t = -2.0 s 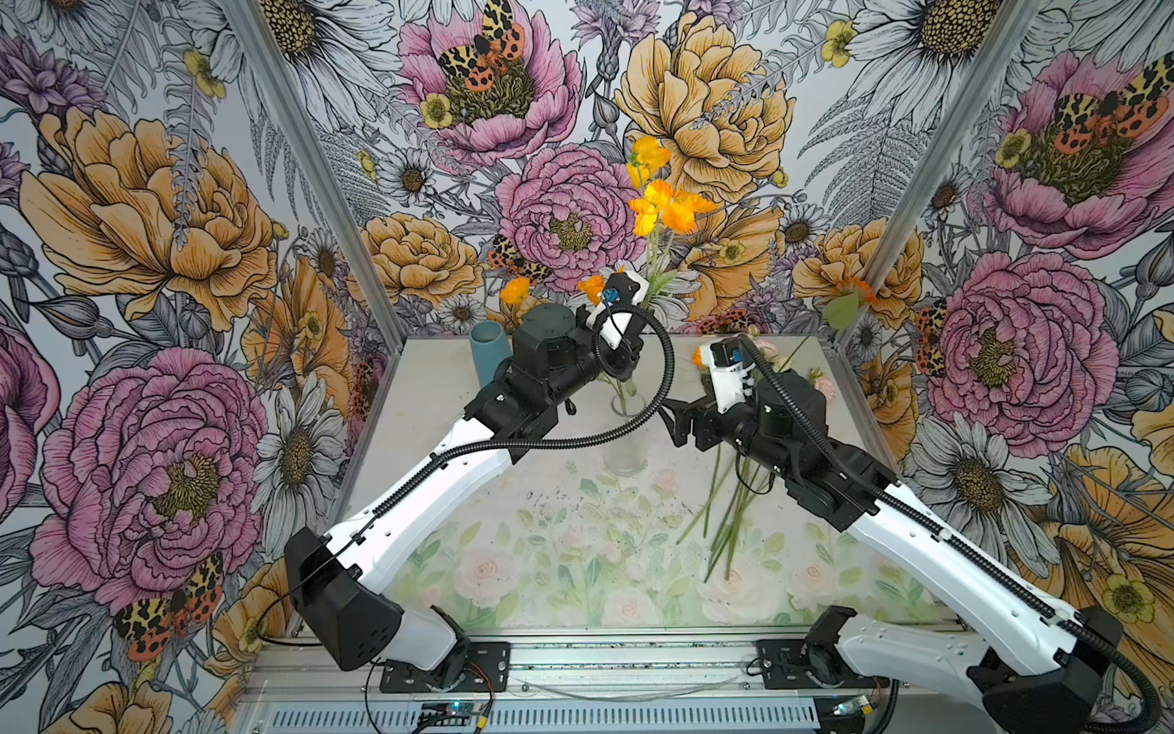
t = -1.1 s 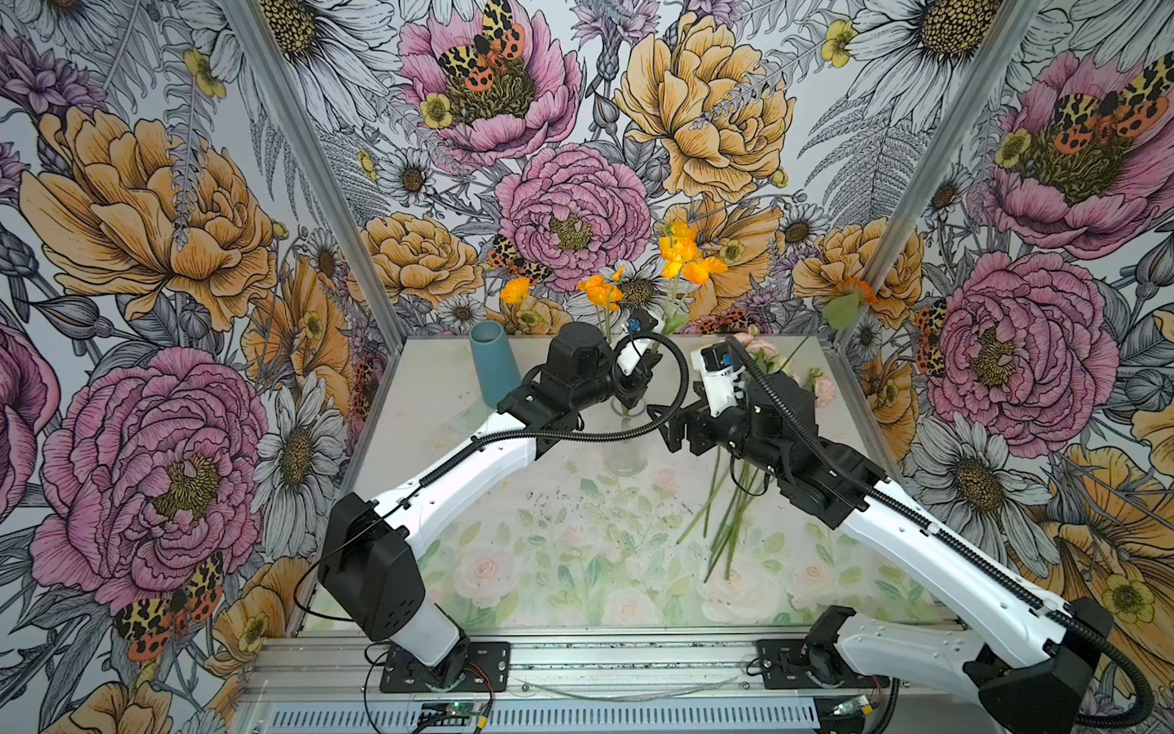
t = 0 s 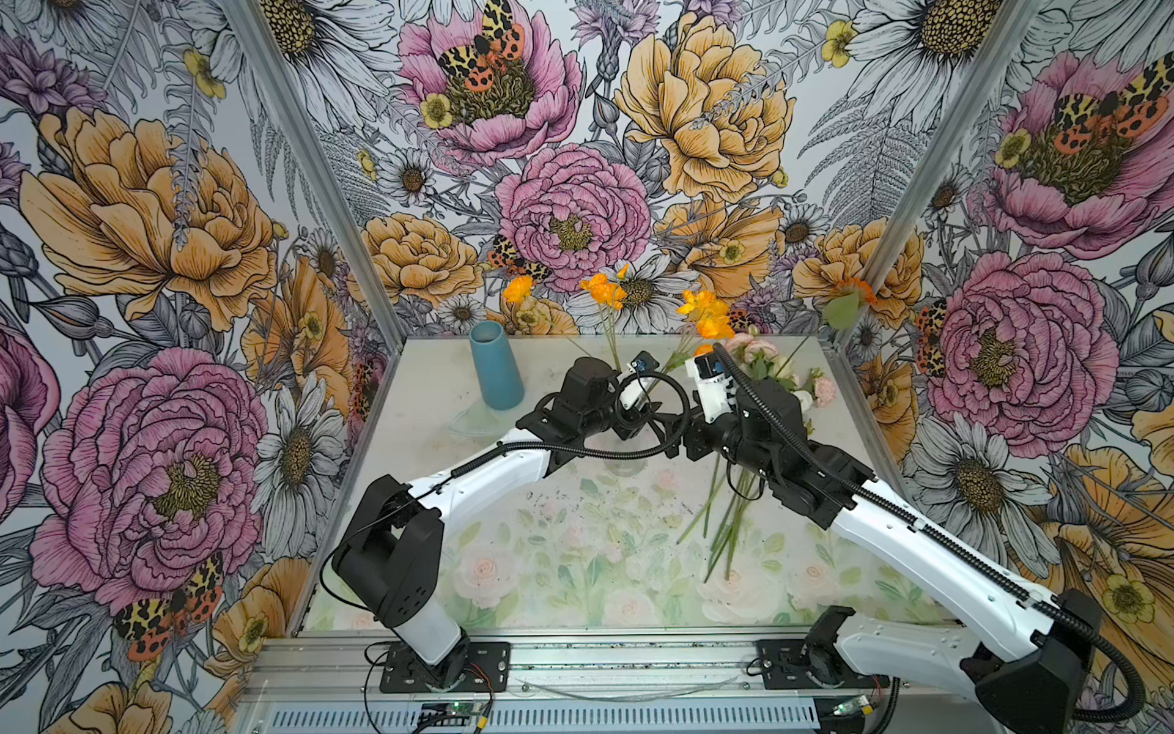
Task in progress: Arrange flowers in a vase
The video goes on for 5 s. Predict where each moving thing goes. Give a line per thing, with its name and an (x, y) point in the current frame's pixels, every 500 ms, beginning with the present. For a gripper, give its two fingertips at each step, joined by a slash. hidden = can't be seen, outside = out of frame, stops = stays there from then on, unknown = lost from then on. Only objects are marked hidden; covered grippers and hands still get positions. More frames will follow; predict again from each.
pink peony stem: (748, 418) (748, 418) (748, 418) (748, 418) (748, 418) (748, 418) (751, 405) (781, 339) (804, 230) (736, 176) (637, 172)
robot's left gripper: (639, 382)/(660, 405) (611, 368)/(652, 404) (609, 420)/(649, 463) (643, 460)/(679, 500) (661, 447)/(698, 486) (651, 436)/(689, 471) (643, 432)/(682, 466) (624, 431)/(663, 469) (584, 412)/(626, 438) (552, 424)/(588, 433) (526, 437)/(562, 440)
robot's right gripper: (648, 416)/(692, 396) (645, 421)/(687, 402) (748, 416)/(777, 432) (750, 438)/(773, 450) (747, 439)/(760, 444) (748, 440)/(753, 442) (751, 436)/(753, 436) (764, 391)/(766, 392) (779, 350)/(781, 350) (716, 303)/(718, 302) (635, 309)/(637, 307)

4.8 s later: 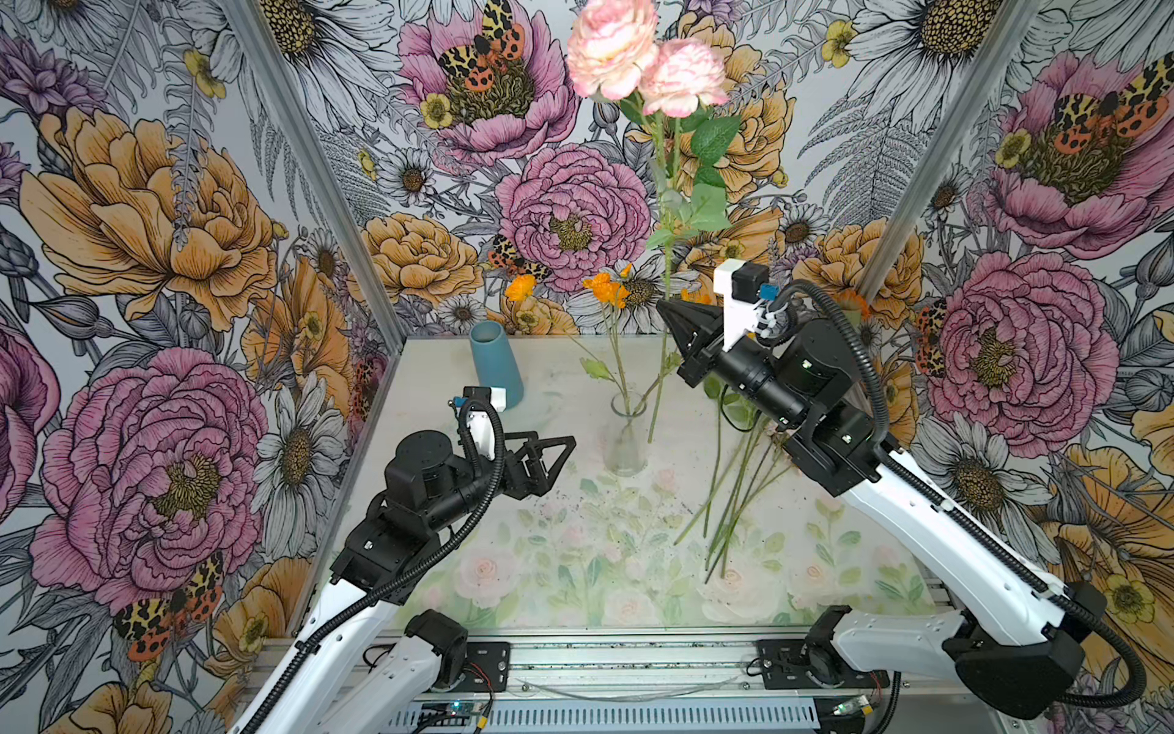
pink peony stem: (664, 169) (596, 176) (592, 185) (578, 234) (570, 288) (567, 314) (578, 306) (594, 294) stops
robot's left gripper: (538, 435)/(573, 441) (519, 440)/(555, 440) (534, 441)/(567, 442) (538, 440)/(571, 441) (543, 452)/(575, 454) (551, 455)/(583, 456) (558, 446)/(590, 449) (608, 443)/(645, 470) (644, 453)/(681, 489) stops
robot's right gripper: (660, 303)/(662, 301) (620, 305)/(623, 303) (623, 292)/(626, 290) (607, 316)/(610, 315) (604, 371)/(606, 370) (605, 381)/(610, 378) (594, 393)/(620, 376) (702, 406)/(743, 404) (745, 447)/(767, 460) (738, 441)/(750, 450) (730, 437)/(740, 445)

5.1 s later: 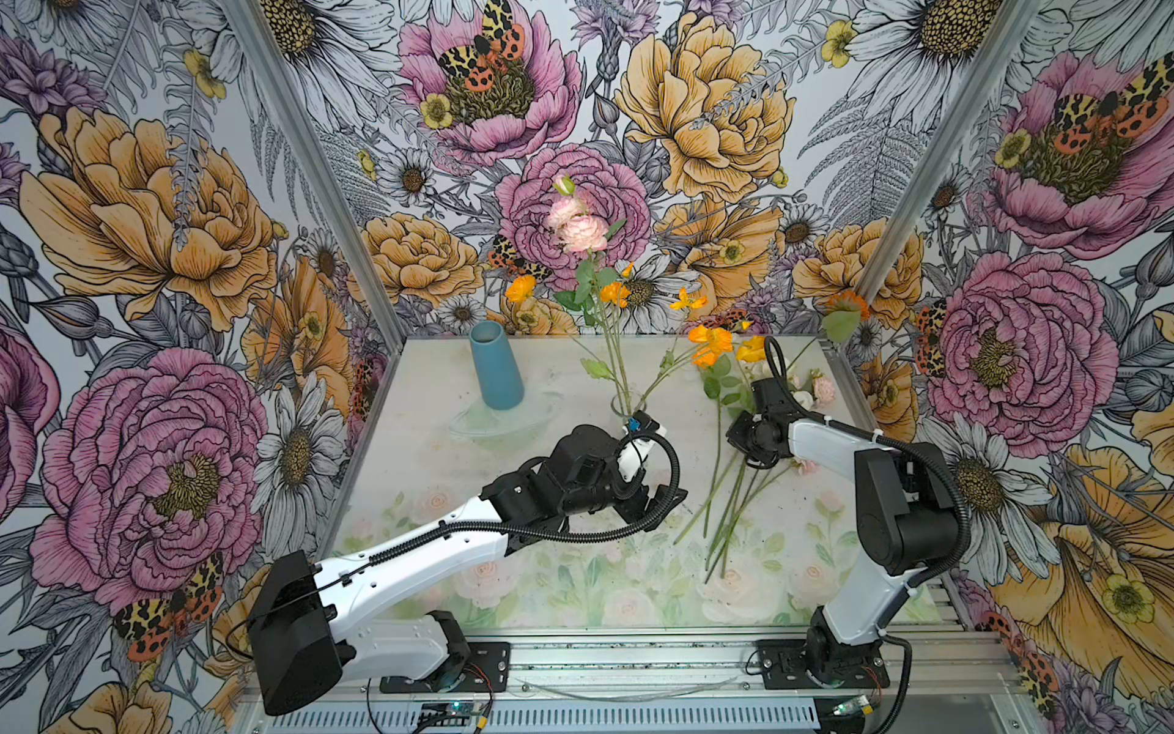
white flower stem: (745, 444) (745, 444) (750, 405) (756, 365) (761, 355) (763, 334) (763, 234) (693, 190) (636, 195) (610, 230) (570, 295)
cream rose stem: (743, 435) (743, 435) (752, 414) (761, 394) (773, 408) (783, 449) stops
dark orange flower with broad leaf: (822, 339) (822, 339) (823, 349) (823, 358) (824, 366) stops
robot's left gripper: (647, 458)/(685, 495) (631, 447)/(671, 482) (576, 418)/(620, 442) (574, 426)/(618, 448) (570, 430)/(613, 452) (581, 436)/(624, 462) (577, 430)/(619, 458) (572, 442)/(613, 467) (562, 441)/(606, 460) stops
robot's right gripper: (730, 437)/(740, 445) (733, 442)/(743, 449) (733, 451)/(739, 454) (729, 436)/(731, 437) (749, 402)/(751, 403) (784, 391)/(787, 392) (782, 328)/(785, 328) (697, 293)/(699, 292) (643, 296)/(646, 295) (641, 290)/(644, 289) (611, 370)/(613, 368)

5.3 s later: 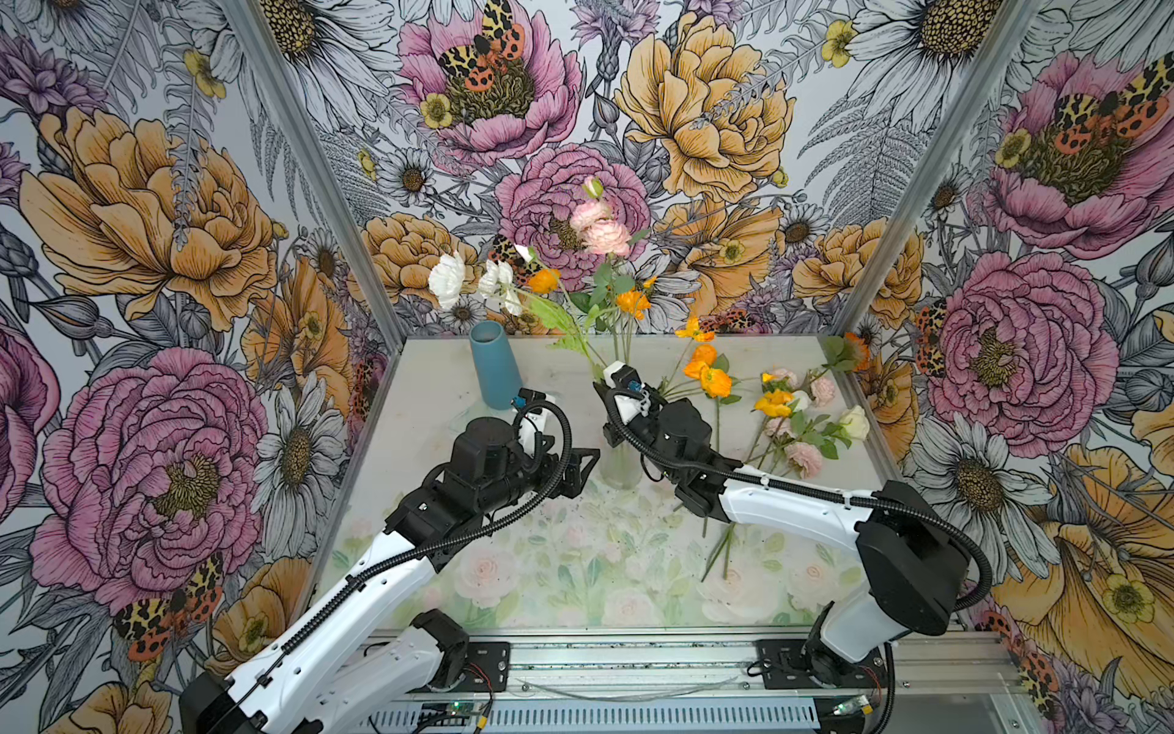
pink peony stem: (609, 297) (631, 297) stops
white flower stem: (547, 334) (561, 332) (586, 318) stops
robot's left gripper: (555, 441)/(598, 454) (557, 443)/(599, 458) (558, 442)/(600, 459) (574, 445)/(615, 469) (593, 450)/(633, 478) (594, 440)/(632, 464) (608, 418)/(645, 441) (611, 411)/(646, 434) (617, 404)/(649, 428) (622, 408)/(647, 427) (626, 410)/(650, 431)
robot's right gripper: (595, 384)/(598, 382) (592, 392)/(612, 379) (606, 369)/(648, 341) (707, 404)/(750, 394) (724, 458)/(768, 471) (696, 466)/(736, 479) (677, 462)/(713, 466) stops

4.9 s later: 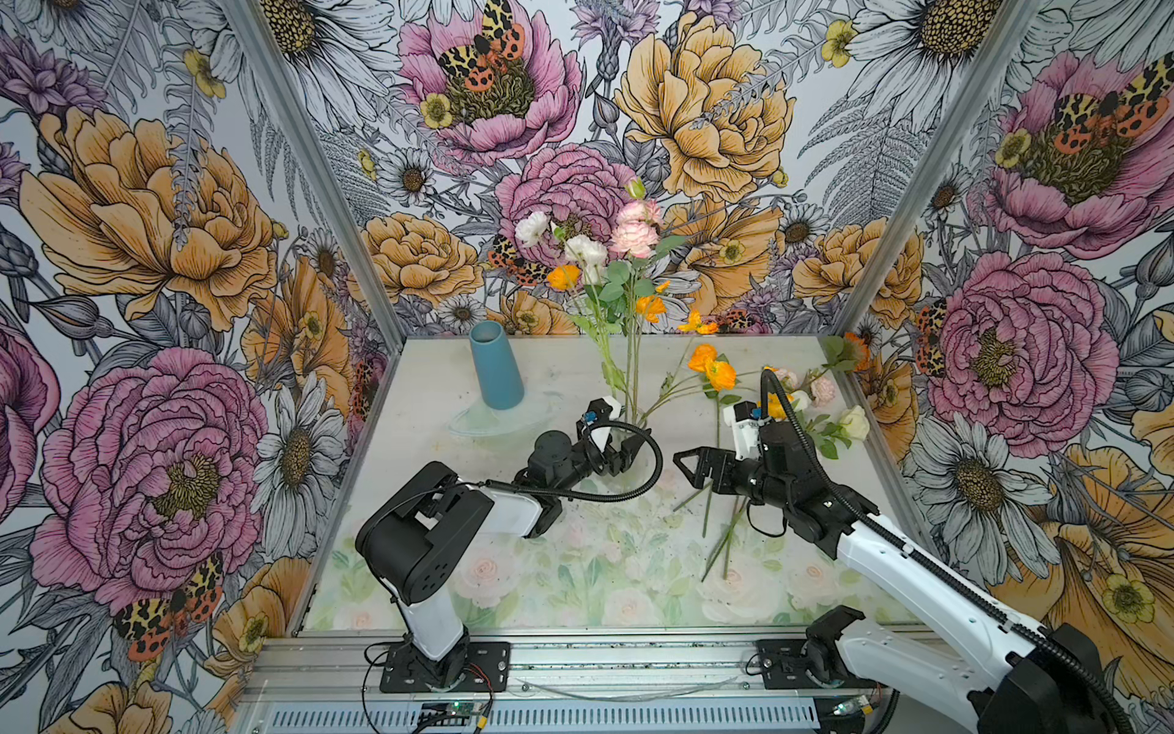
orange-yellow poppy stem: (703, 385) (692, 345) (693, 315) (690, 296) (685, 293) stops
pink peony stem: (633, 299) (631, 266) (634, 247) (634, 231) (629, 226) (624, 226) stops
white flower stem: (585, 323) (593, 288) (594, 266) (591, 250) (584, 245) (580, 246) stops
clear glass vase: (624, 450) (616, 411) (623, 382) (625, 363) stops
two-bloom orange ranunculus stem: (614, 352) (614, 317) (620, 292) (620, 274) (613, 270) (609, 270) (598, 272) stops
robot's left gripper: (626, 410)/(650, 431) (617, 377)/(641, 395) (626, 333)/(648, 348) (628, 322)/(650, 338) (621, 316)/(643, 331) (619, 316)/(641, 331) (610, 306)/(643, 327) (599, 336)/(633, 351) (567, 345)/(609, 359) (434, 360)/(485, 351) (447, 356)/(493, 348)
robot's right gripper: (675, 458)/(709, 462) (680, 437)/(715, 440) (679, 412)/(715, 413) (680, 405)/(713, 409) (682, 401)/(714, 406) (682, 400)/(713, 405) (682, 399)/(713, 404) (686, 396)/(716, 403) (687, 408)/(724, 410) (591, 407)/(630, 396) (586, 412)/(623, 401)

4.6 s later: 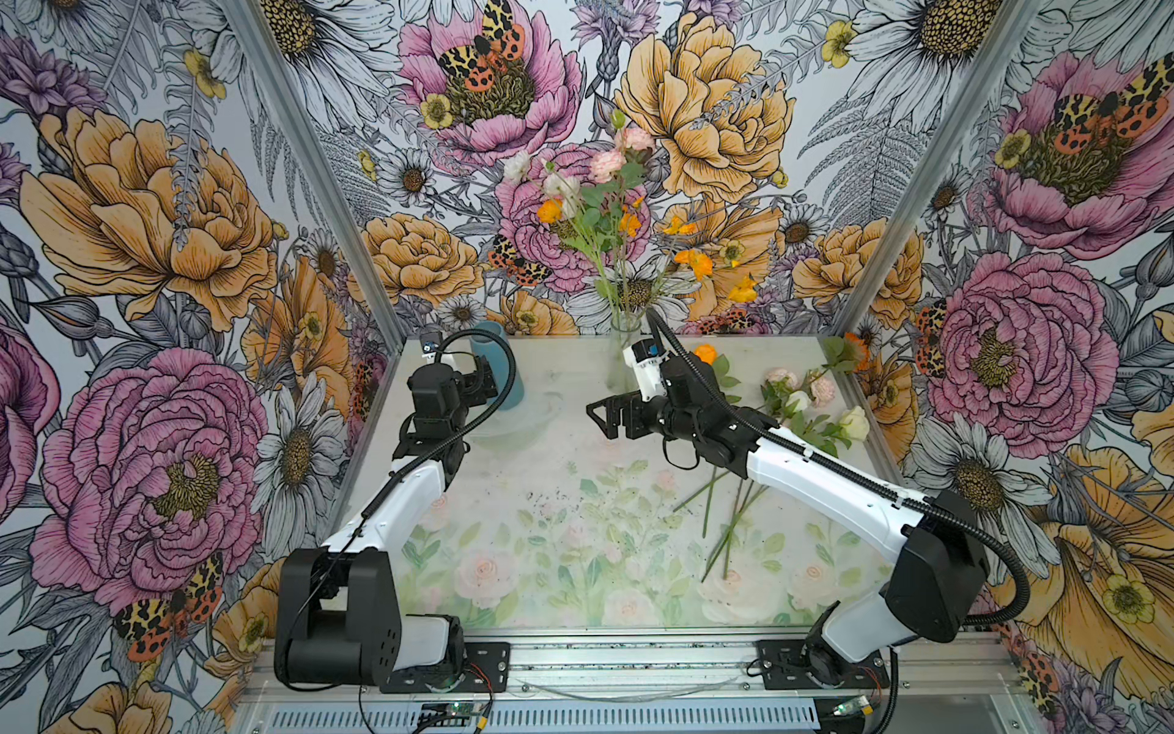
teal vase: (495, 365) (495, 365) (495, 365) (495, 365) (495, 365) (501, 369) (572, 400) (636, 459) (638, 466) stops
robot's left gripper: (437, 368)/(485, 359) (450, 353)/(495, 345) (461, 349)/(504, 343) (467, 341)/(510, 338) (476, 341)/(511, 340) (479, 343)/(513, 343) (551, 368)/(584, 376) (630, 415)/(659, 438) (636, 428)/(663, 455) (638, 418)/(670, 453) (646, 400)/(674, 446)
robot's right gripper: (589, 408)/(627, 398) (585, 413)/(623, 402) (586, 413)/(623, 402) (587, 412)/(623, 403) (590, 412)/(625, 405) (591, 411)/(625, 403) (665, 428)/(701, 435) (713, 451)/(749, 468) (766, 408)/(798, 434) (792, 373)/(814, 397) (839, 355)/(848, 377)

